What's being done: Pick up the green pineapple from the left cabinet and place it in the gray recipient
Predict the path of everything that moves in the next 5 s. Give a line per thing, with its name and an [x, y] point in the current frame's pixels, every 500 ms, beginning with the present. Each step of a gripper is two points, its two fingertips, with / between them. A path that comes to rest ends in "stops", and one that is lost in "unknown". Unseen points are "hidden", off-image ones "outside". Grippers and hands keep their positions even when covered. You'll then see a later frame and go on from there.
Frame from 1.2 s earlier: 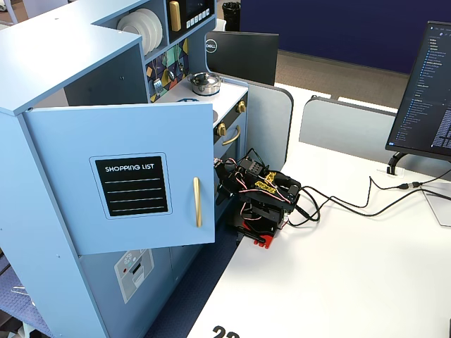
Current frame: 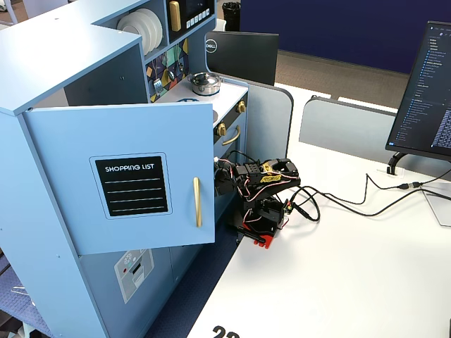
green toy pineapple: hidden hidden hidden hidden hidden hidden hidden [173, 96] [161, 104] hidden hidden
black robot gripper: [201, 206]/[199, 201] [185, 197]/[183, 185] [166, 190]/[165, 176] [156, 180]/[155, 168] [168, 166]/[168, 155] [180, 152]/[180, 142] [182, 122]/[183, 114] [167, 105]/[171, 99] [164, 127]/[167, 120] [181, 163]/[183, 157] [199, 199]/[198, 195]

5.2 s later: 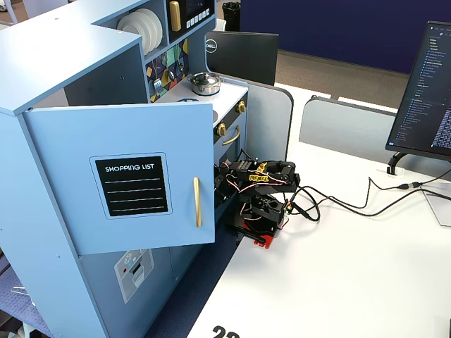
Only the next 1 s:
black robot gripper: [206, 213]/[204, 210] [214, 206]/[211, 204] [217, 204]/[214, 201]

